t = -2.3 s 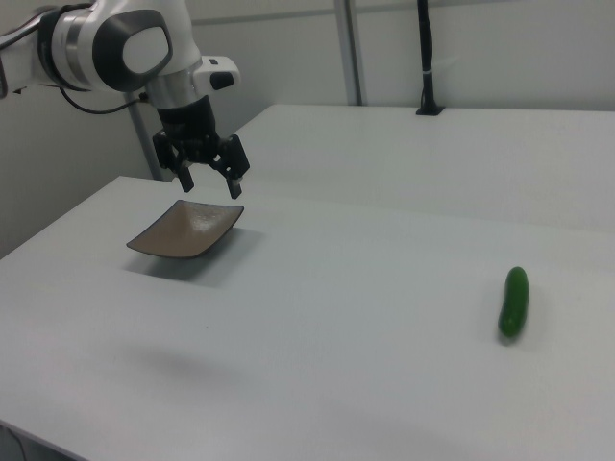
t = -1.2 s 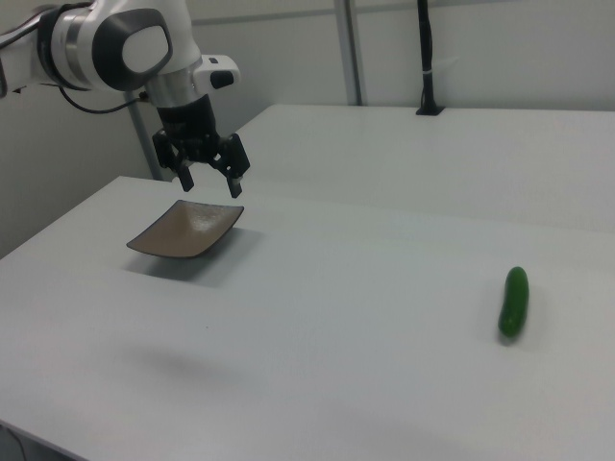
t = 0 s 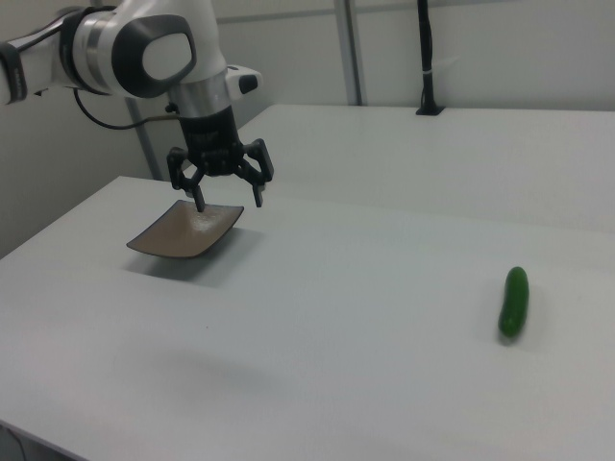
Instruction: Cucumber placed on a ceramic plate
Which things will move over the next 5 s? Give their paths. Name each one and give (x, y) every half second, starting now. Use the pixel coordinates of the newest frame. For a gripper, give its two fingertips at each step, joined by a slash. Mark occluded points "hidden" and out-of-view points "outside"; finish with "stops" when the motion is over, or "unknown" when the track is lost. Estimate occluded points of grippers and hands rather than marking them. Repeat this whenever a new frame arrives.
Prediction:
green cucumber: (515, 303) (515, 303) (515, 303) (515, 303) (515, 303) (515, 303) (515, 303) (514, 302) (514, 297) (507, 272) (461, 230)
gripper: (258, 205)/(205, 210) (309, 211)/(255, 217) (414, 202)/(360, 210) (481, 222)/(427, 221) (524, 259)/(473, 254) (541, 292)/(493, 285) (542, 302)/(494, 295) (531, 307)/(507, 303) (530, 307)/(509, 303) (533, 277)/(511, 275) (479, 234)/(457, 232)

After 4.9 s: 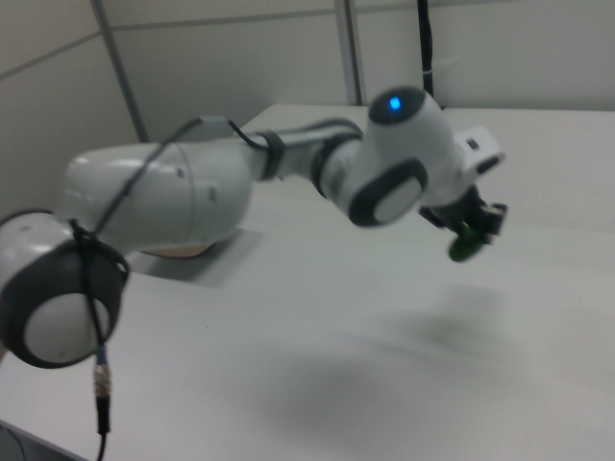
green cucumber: (476, 236) (374, 193) (286, 175) (228, 171) (200, 181) (191, 201) (183, 221) (183, 227) (184, 232) stops
gripper: (492, 241)/(470, 239) (390, 200)/(368, 198) (298, 183)/(279, 179) (233, 178)/(216, 173) (201, 189)/(187, 184) (201, 209)/(188, 204) (192, 226)/(178, 223) (192, 238)/(174, 234) (197, 233)/(166, 226) (197, 201)/(165, 195) (180, 188)/(149, 182)

